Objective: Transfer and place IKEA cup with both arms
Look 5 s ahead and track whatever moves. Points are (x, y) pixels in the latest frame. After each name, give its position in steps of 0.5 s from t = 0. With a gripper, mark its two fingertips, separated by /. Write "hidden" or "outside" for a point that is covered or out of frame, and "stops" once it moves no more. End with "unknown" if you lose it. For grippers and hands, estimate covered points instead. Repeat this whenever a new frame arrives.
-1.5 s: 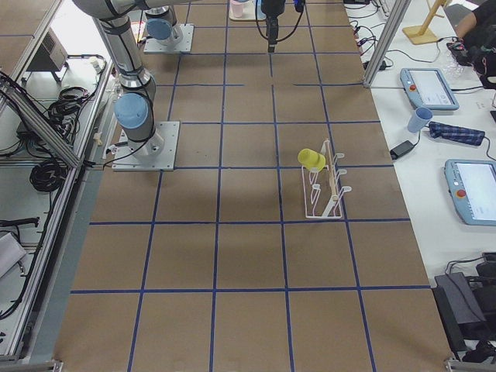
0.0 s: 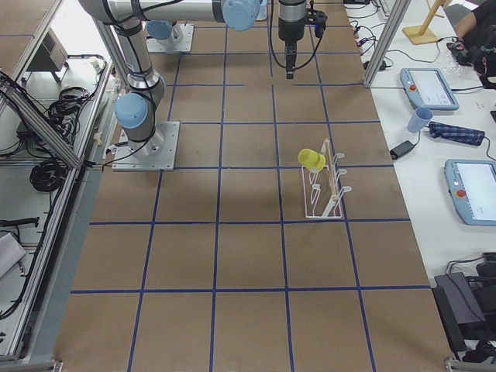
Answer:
yellow cup: (312, 160) (312, 160) (312, 160) (312, 160) (312, 159) (312, 159) (311, 157) (305, 146) (293, 129) (278, 107) (275, 78)
robot's right gripper: (294, 69)/(295, 86) (308, 104)/(312, 122) (307, 133)/(311, 152) (303, 145)/(308, 164) (303, 149)/(307, 167) (305, 153)/(308, 165) (306, 150)/(309, 162) (300, 138)/(302, 151) (284, 120)/(286, 133) (271, 96)/(270, 111) (271, 63)/(264, 78)

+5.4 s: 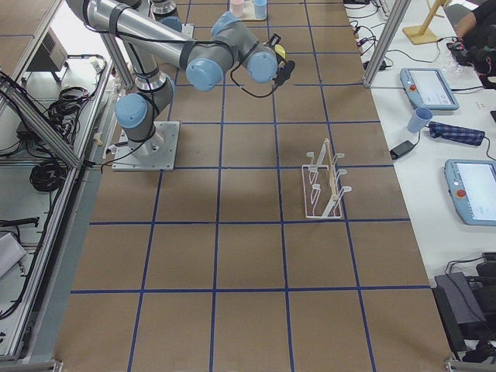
yellow cup: (274, 54) (269, 33) (264, 13) (264, 4) (263, 3) (262, 2) (261, 2) hidden hidden hidden hidden
robot's right gripper: (271, 42)/(261, 56) (267, 22)/(255, 34) (265, 2)/(253, 13) outside/(252, 4) outside outside outside outside outside/(253, 0) stops

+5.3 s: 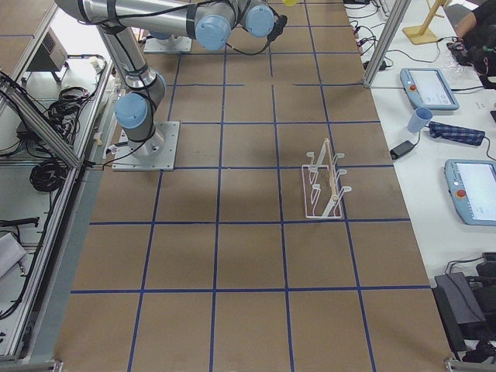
robot's left gripper: outside outside outside outside outside outside (262, 1)/(262, 2) (263, 1)/(261, 3) outside outside outside
robot's right gripper: outside/(249, 17) (254, 38)/(244, 59) (256, 69)/(249, 87) (269, 75)/(264, 91) (281, 55)/(278, 71) (275, 50)/(273, 65) (271, 45)/(270, 61) stops

